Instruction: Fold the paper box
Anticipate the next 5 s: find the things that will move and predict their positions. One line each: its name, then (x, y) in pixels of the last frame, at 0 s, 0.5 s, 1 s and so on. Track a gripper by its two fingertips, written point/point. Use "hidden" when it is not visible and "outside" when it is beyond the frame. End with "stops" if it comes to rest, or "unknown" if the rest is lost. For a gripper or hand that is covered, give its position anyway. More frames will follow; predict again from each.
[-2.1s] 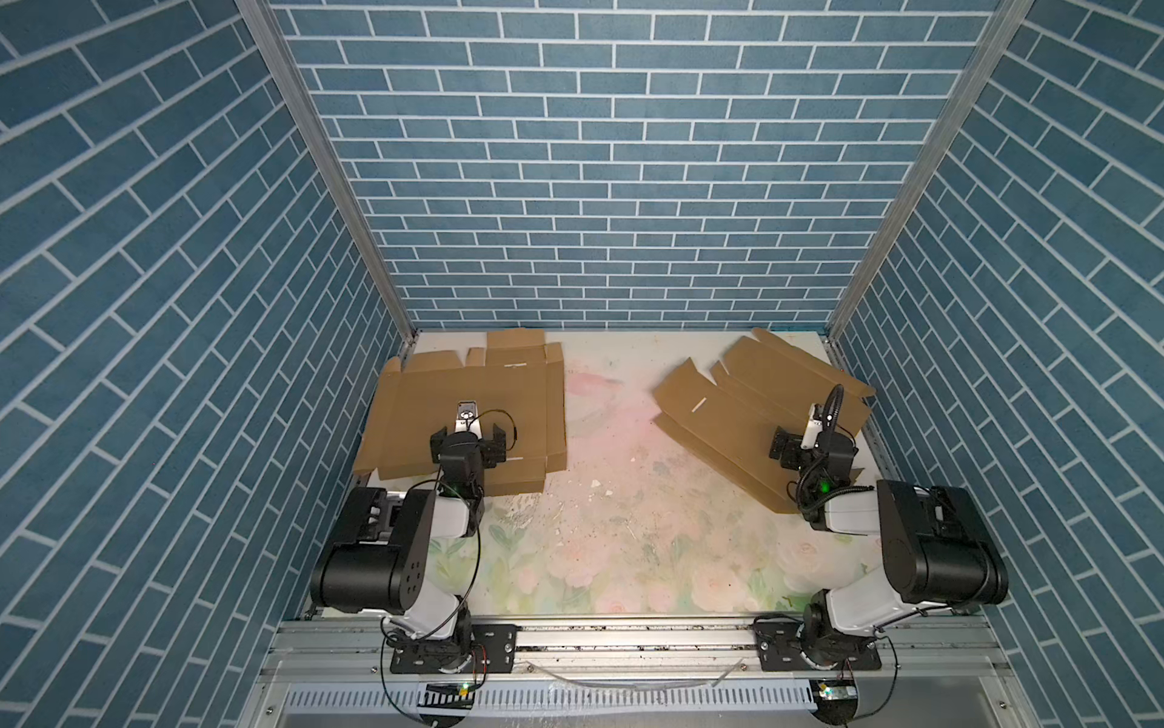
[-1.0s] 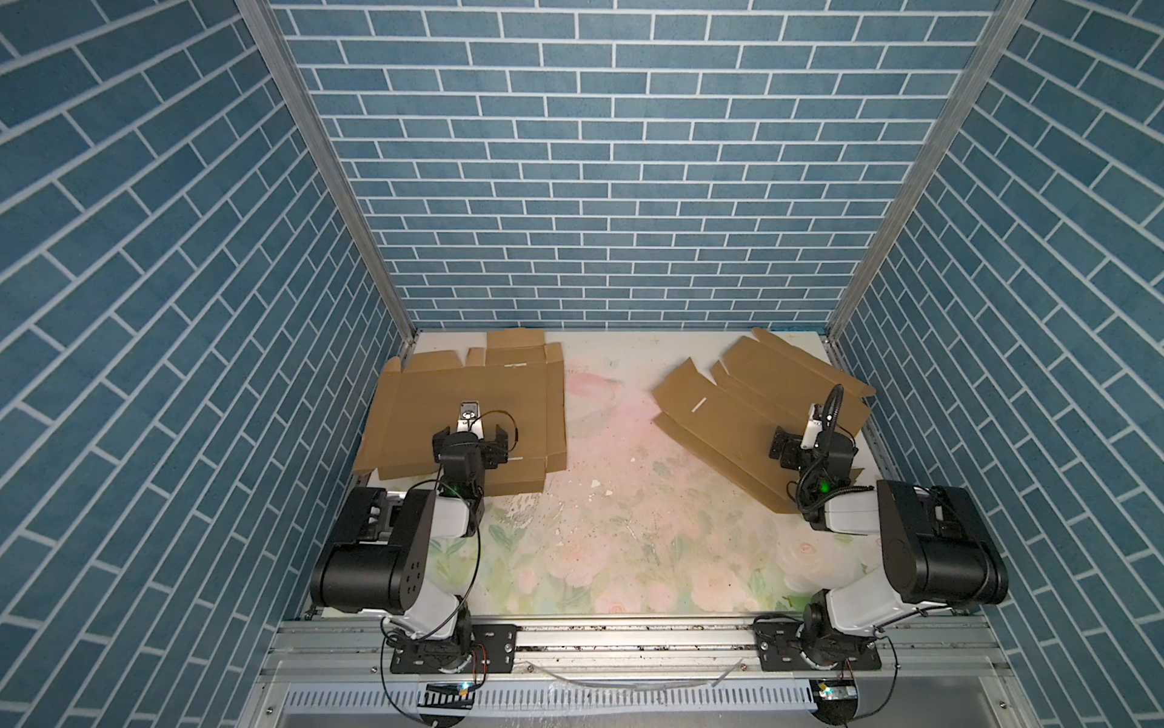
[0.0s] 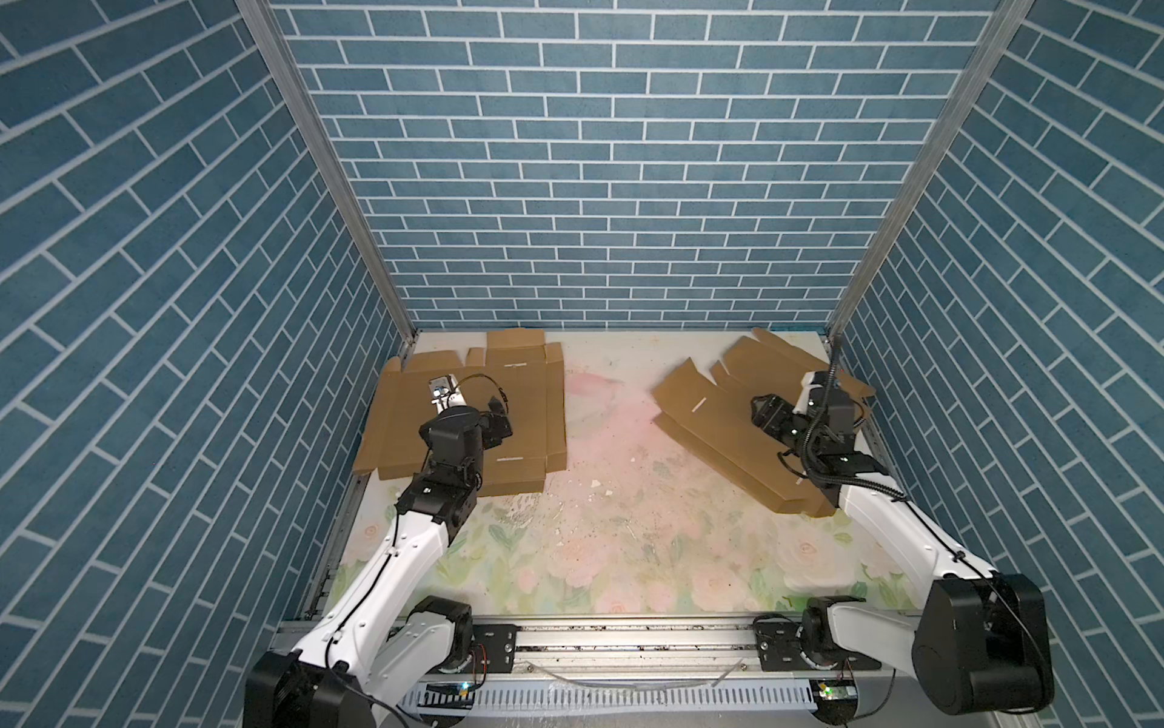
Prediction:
brown cardboard box: (467, 413) (467, 413) (467, 413) (470, 414) (516, 430) (583, 449) (628, 463) (622, 466) stops
robot's left gripper: (447, 415)/(494, 400) (491, 443)/(520, 433) (503, 459)/(522, 448) (504, 465)/(521, 455) (502, 439)/(519, 430) (514, 413)/(535, 408) (509, 409)/(535, 404) (493, 386)/(524, 378) (531, 364)/(566, 363) (552, 381)/(582, 380) (559, 383)/(584, 381)
robot's right gripper: (753, 400)/(778, 416) (630, 427)/(643, 432) (574, 410)/(586, 417) (548, 412)/(558, 418) (556, 418)/(557, 419) (675, 409)/(676, 409) (672, 400)/(673, 399) (660, 397)/(660, 396) (648, 393)/(648, 392) stops

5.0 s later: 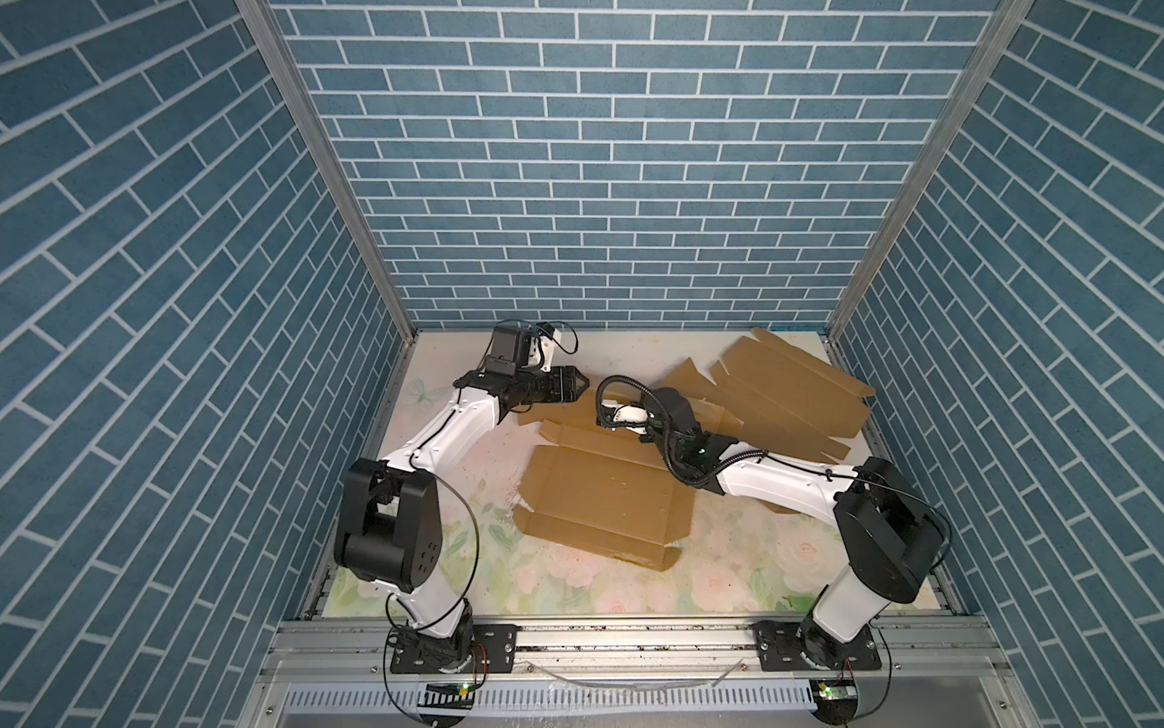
robot's left gripper: (562, 383)/(587, 382) (468, 361)/(493, 353) (510, 397)/(531, 394) (525, 419)/(548, 419) (541, 424)/(562, 426) (539, 426)/(559, 428) (544, 417)/(562, 421) (555, 411)/(556, 412) (550, 416)/(562, 418) (555, 421)/(557, 422) (548, 426)/(550, 427)
robot's right gripper: (644, 393)/(645, 392) (645, 394)/(645, 393) (645, 392)/(645, 391) (645, 392)/(645, 391) (644, 393)/(645, 392) (641, 400)/(641, 399) (640, 401)/(640, 400) (639, 403)/(639, 402) (639, 403)/(639, 402) (639, 403)/(639, 402) (640, 435)/(648, 406)

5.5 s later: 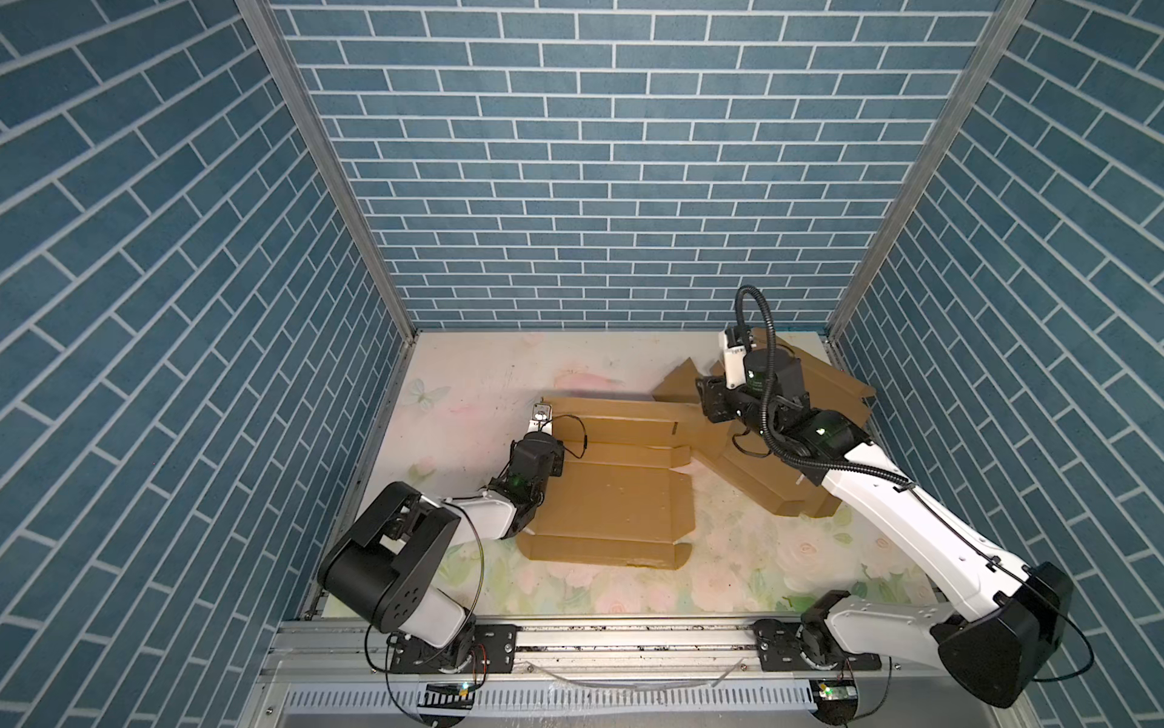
robot's right gripper: (697, 380)/(723, 376) (675, 405)/(701, 412) (656, 411)/(674, 418) (662, 403)/(678, 411) (714, 407)/(724, 410) (747, 418)/(756, 420) (708, 419)/(717, 419) (689, 420)/(694, 420) (717, 415)/(728, 417) (709, 476)/(710, 476) (687, 488)/(687, 488)

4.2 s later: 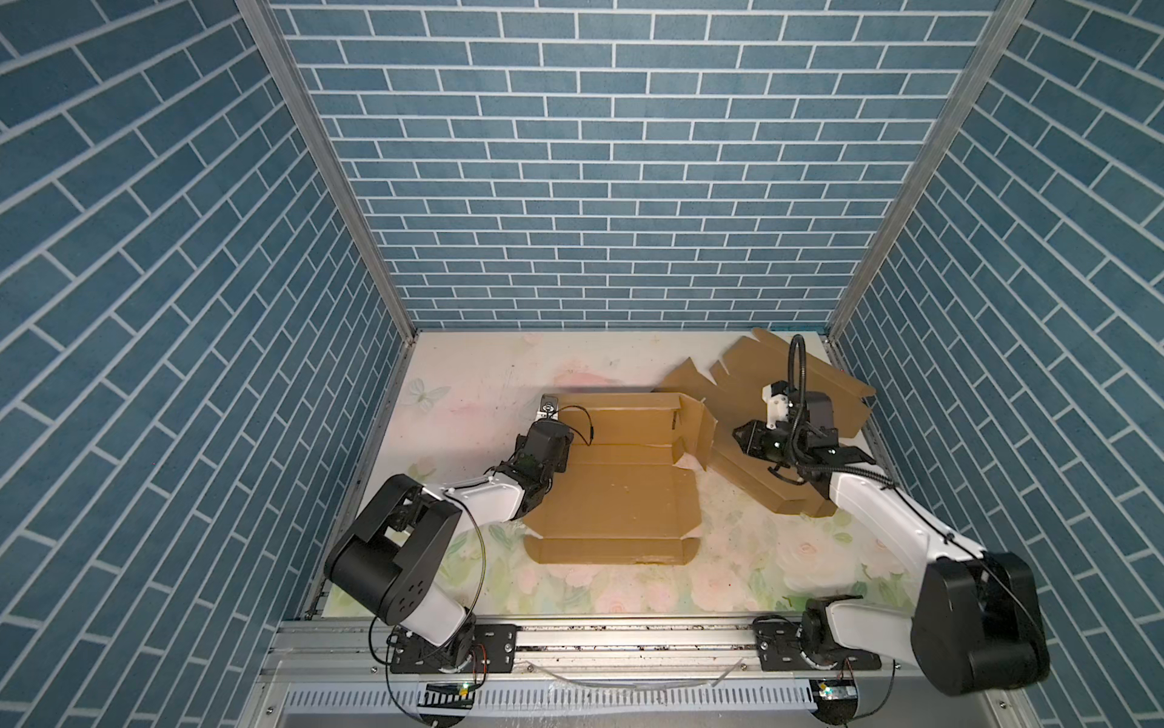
robot's right gripper: (733, 433)/(741, 435) (696, 484)/(696, 484) (680, 481)/(681, 482) (686, 467)/(687, 467) (740, 410)/(742, 411) (703, 433)/(705, 433) (671, 441)/(672, 441) (673, 449)/(681, 447) (667, 441)/(682, 435) (663, 420)/(673, 417) (669, 415)/(670, 414)

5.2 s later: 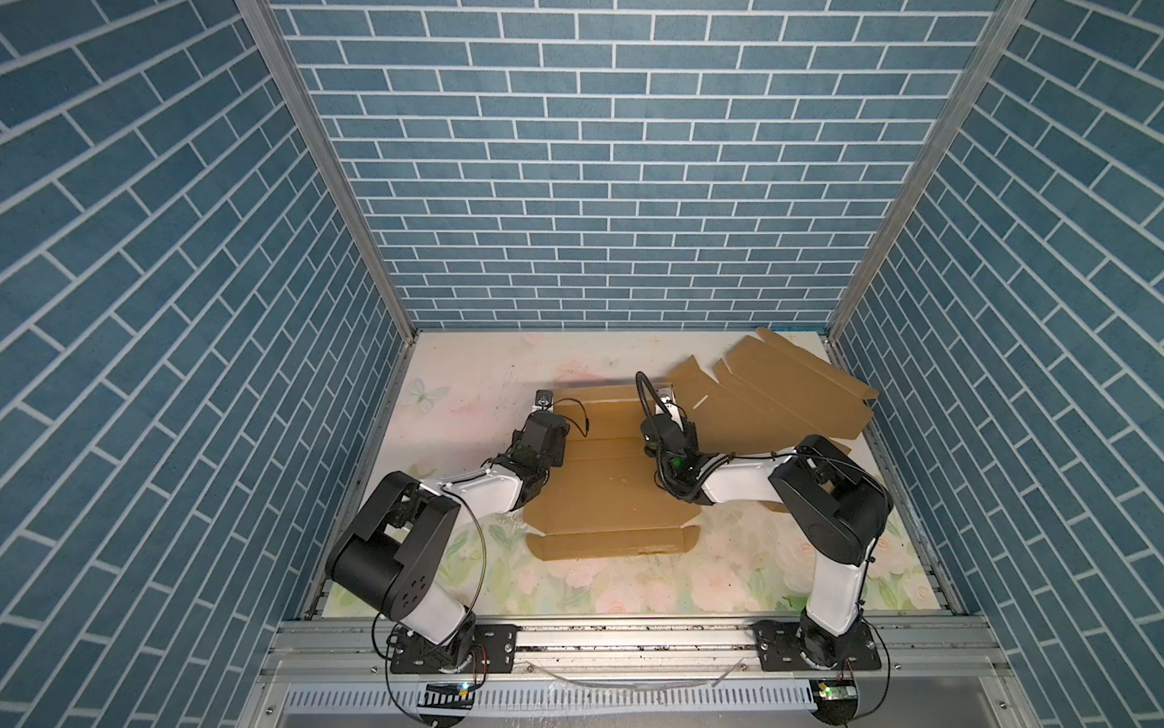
brown cardboard box: (609, 470) (613, 476) (616, 483) (614, 497) (603, 490) (593, 452) (596, 439) (581, 437) (578, 437) (581, 432) (584, 424)
robot's left gripper: (542, 432)/(544, 432) (543, 431)/(546, 432) (554, 426)/(556, 426) (560, 434)/(562, 434) (563, 419)/(576, 425) (552, 393)/(574, 403) (520, 380)/(551, 388) (503, 383)/(538, 391) (467, 391)/(503, 392) (441, 420)/(476, 415) (432, 428)/(463, 418)
robot's right gripper: (663, 417)/(675, 415) (667, 411)/(698, 401) (655, 412)/(678, 385) (629, 426)/(643, 402) (637, 408)/(642, 402) (649, 413)/(657, 410) (647, 447)/(660, 452) (635, 445)/(657, 450) (634, 411)/(658, 397) (621, 412)/(638, 397) (632, 416)/(636, 412)

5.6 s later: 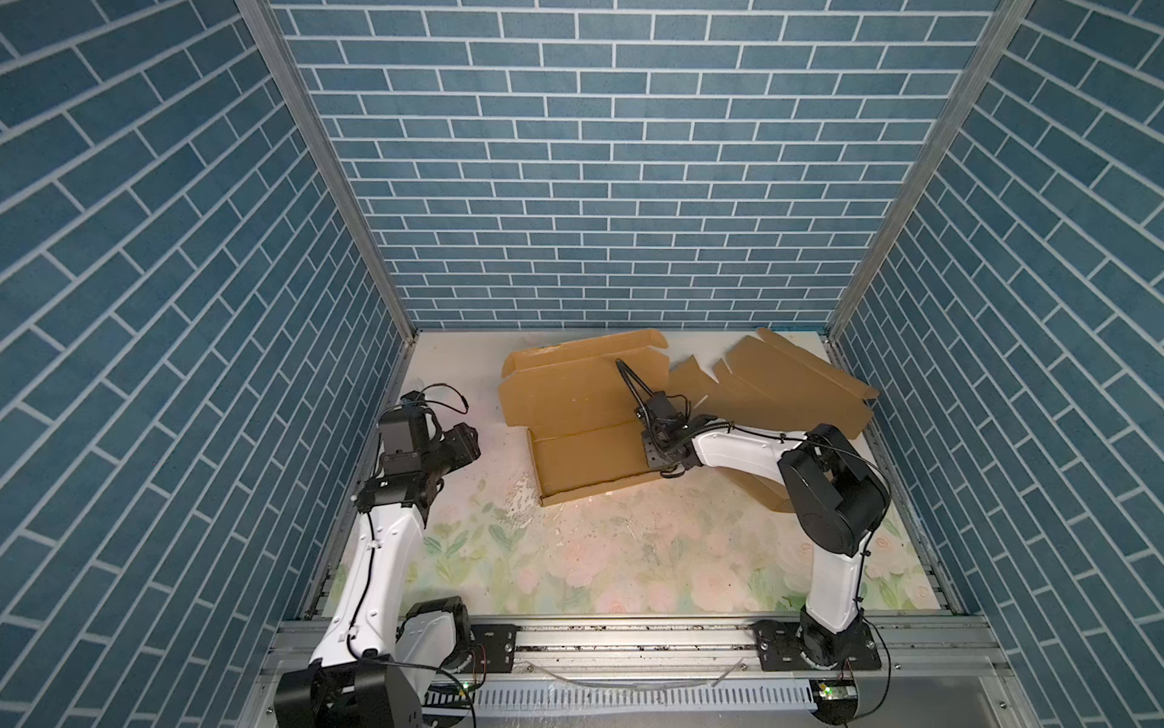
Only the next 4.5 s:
robot's left gripper: (449, 444)/(476, 432) (464, 432)/(492, 426) (487, 409)/(511, 410) (490, 396)/(512, 402) (499, 388)/(517, 395) (505, 385)/(514, 389) (513, 384)/(514, 385) (520, 369)/(521, 369) (529, 373)/(530, 373) (530, 390)/(531, 390)
robot's right gripper: (656, 448)/(672, 445) (670, 403)/(696, 399) (673, 375)/(692, 365) (661, 364)/(672, 354) (655, 365)/(663, 357) (650, 367)/(652, 365) (651, 366)/(652, 366) (649, 355)/(650, 355) (652, 366)/(653, 365) (653, 376)/(654, 376)

